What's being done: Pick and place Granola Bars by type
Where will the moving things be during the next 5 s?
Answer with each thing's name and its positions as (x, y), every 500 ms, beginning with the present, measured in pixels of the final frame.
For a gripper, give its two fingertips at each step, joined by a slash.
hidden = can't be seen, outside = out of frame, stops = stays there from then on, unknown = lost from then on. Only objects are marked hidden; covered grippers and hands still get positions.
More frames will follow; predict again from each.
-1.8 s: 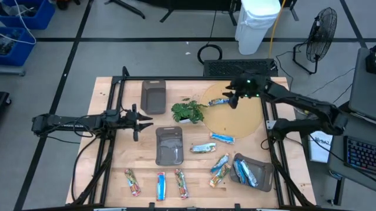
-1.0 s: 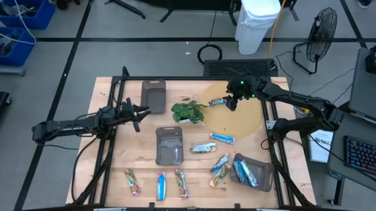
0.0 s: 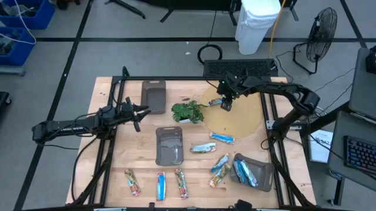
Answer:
blue granola bar: (220, 101) (220, 101) (220, 101) (220, 102) (219, 103) (217, 101) (219, 119) (228, 144) (243, 160) (253, 169) (257, 172)
robot's right gripper: (223, 100)/(225, 94) (223, 102)/(225, 97) (223, 103)/(225, 98) (225, 101)/(225, 101) (224, 102)/(224, 102) (223, 101)/(223, 101) (224, 118)/(224, 118) (234, 145)/(234, 145) (251, 166)/(251, 166) (258, 171)/(258, 171) (262, 174)/(262, 174)

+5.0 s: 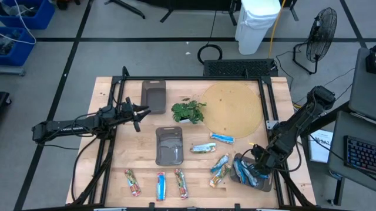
bright blue granola bar: (222, 138) (222, 138) (222, 138) (222, 138) (222, 138) (223, 138) (223, 139) (218, 136) (208, 127) stops
robot's left gripper: (149, 107)/(151, 111) (149, 107)/(151, 111) (149, 107)/(151, 111) (149, 107)/(151, 111) (149, 107)/(151, 111) (149, 107)/(151, 111) (149, 107)/(151, 111) (149, 107)/(151, 111) (149, 105)/(150, 109) (146, 100)/(148, 104) (151, 108)/(152, 112)
robot's right gripper: (262, 174)/(262, 174) (260, 177)/(261, 176) (254, 180)/(257, 178) (235, 156)/(235, 153) (227, 144)/(229, 140) (227, 140)/(228, 136) (227, 143)/(229, 139) (223, 137)/(223, 137) (208, 127)/(208, 127) stops

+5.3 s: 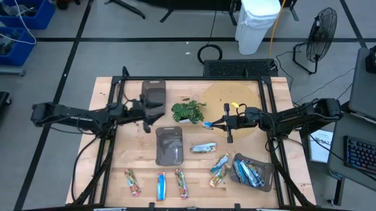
bright blue granola bar: (208, 125) (208, 128) (209, 130) (209, 131) (209, 131) (209, 131) (209, 131) (208, 130) (206, 126) (190, 109) (166, 102)
robot's left gripper: (164, 104)/(166, 114) (190, 122)/(187, 134) (205, 127)/(201, 138) (208, 124)/(204, 135) (208, 125)/(204, 136) (208, 124)/(204, 136) (207, 129)/(206, 132) (206, 131)/(206, 131) (206, 124)/(206, 125) (186, 105)/(186, 105) (161, 100)/(161, 100)
robot's right gripper: (209, 124)/(209, 124) (210, 130)/(210, 130) (210, 130)/(210, 130) (210, 130)/(210, 130) (210, 130)/(210, 130) (210, 130)/(210, 130) (210, 130)/(210, 130) (210, 130)/(210, 129) (209, 128)/(209, 117) (210, 126)/(210, 116) (215, 117)/(218, 107)

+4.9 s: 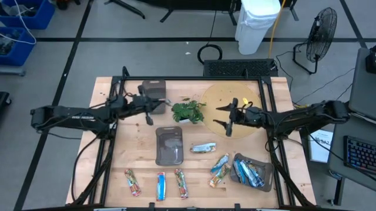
bright blue granola bar: (167, 103) (161, 98) (154, 93) (147, 95) (145, 97) (146, 98) (148, 97) (155, 95) stops
robot's left gripper: (164, 100)/(164, 100) (158, 99)/(158, 99) (153, 90)/(153, 90) (147, 92)/(147, 92) (146, 95)/(147, 95) (146, 94)/(147, 95) (144, 93)/(149, 96) (149, 89)/(155, 94) (156, 97)/(159, 105) (159, 101)/(161, 110) (159, 101)/(161, 110)
robot's right gripper: (213, 119)/(216, 108) (226, 113)/(229, 105) (228, 113)/(231, 106) (228, 114)/(231, 107) (228, 114)/(231, 107) (228, 114)/(231, 107) (228, 114)/(230, 107) (228, 114)/(230, 107) (227, 121)/(228, 114) (217, 135)/(217, 126) (207, 144)/(207, 136)

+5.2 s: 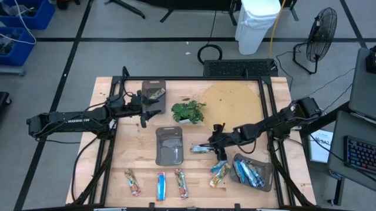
light blue granola bar: (203, 148) (203, 148) (201, 149) (200, 148) (199, 147) (199, 145) (198, 138) (196, 128) (194, 119) stops
robot's left gripper: (159, 101)/(161, 110) (159, 101)/(161, 110) (159, 101)/(161, 110) (159, 101)/(161, 110) (159, 101)/(161, 111) (159, 101)/(161, 111) (159, 102)/(161, 110) (159, 99)/(161, 107) (169, 104)/(168, 112) (185, 113)/(182, 122) (192, 118)/(188, 126)
robot's right gripper: (208, 148)/(208, 140) (213, 150)/(213, 142) (211, 149)/(211, 141) (210, 150)/(210, 142) (208, 148)/(208, 144) (207, 144)/(207, 144) (204, 127)/(204, 127) (200, 111)/(200, 111) (194, 105)/(194, 105) (190, 109)/(190, 109) (190, 113)/(190, 113)

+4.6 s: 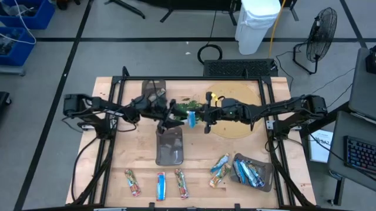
light blue granola bar: (192, 119) (194, 120) (195, 123) (196, 125) (195, 124) (195, 124) (194, 121) (193, 121) (193, 121) (181, 109) (163, 104)
robot's left gripper: (187, 115)/(184, 123) (191, 118)/(187, 126) (191, 118)/(188, 126) (192, 113)/(190, 122) (194, 117)/(192, 126) (194, 117)/(192, 126) (193, 119)/(193, 120) (193, 120)/(193, 120) (192, 120)/(192, 121) (181, 108)/(181, 109) (164, 102)/(164, 102)
robot's right gripper: (190, 110)/(190, 110) (190, 113)/(190, 113) (192, 112)/(192, 112) (192, 115)/(192, 115) (192, 115)/(192, 115) (192, 115)/(192, 115) (192, 115)/(192, 115) (192, 116)/(192, 114) (196, 111)/(199, 101) (203, 111)/(206, 102) (218, 109)/(221, 102)

